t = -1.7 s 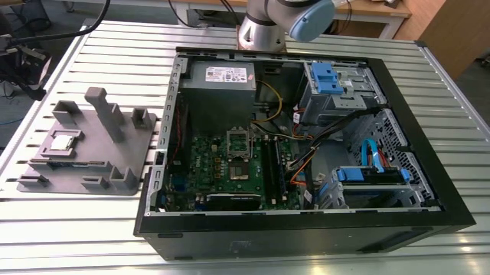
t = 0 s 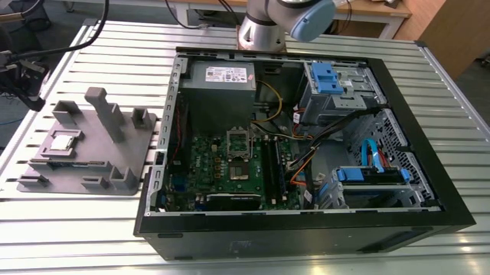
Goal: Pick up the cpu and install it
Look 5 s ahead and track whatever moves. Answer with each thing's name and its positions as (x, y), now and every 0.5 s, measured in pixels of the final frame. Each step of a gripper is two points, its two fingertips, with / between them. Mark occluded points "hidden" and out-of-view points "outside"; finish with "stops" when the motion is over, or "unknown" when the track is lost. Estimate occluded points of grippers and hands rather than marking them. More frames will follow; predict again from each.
gripper: (42, 116)/(42, 116) (43, 123)/(43, 123) (45, 128)/(44, 128) (47, 132)/(47, 132) (50, 135)/(50, 135) (52, 137)/(52, 137) (55, 140)/(55, 140) stops

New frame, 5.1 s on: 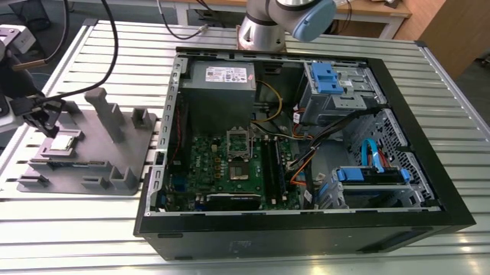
gripper: (57, 142)/(56, 142) (58, 143)/(57, 143) (60, 145)/(60, 145) (61, 146)/(61, 146) (62, 147)/(62, 147) (63, 147)/(62, 147) (63, 147)/(62, 147) (63, 147)/(62, 147) (63, 147)/(62, 147) (67, 147)/(58, 147) (72, 147)/(53, 147)

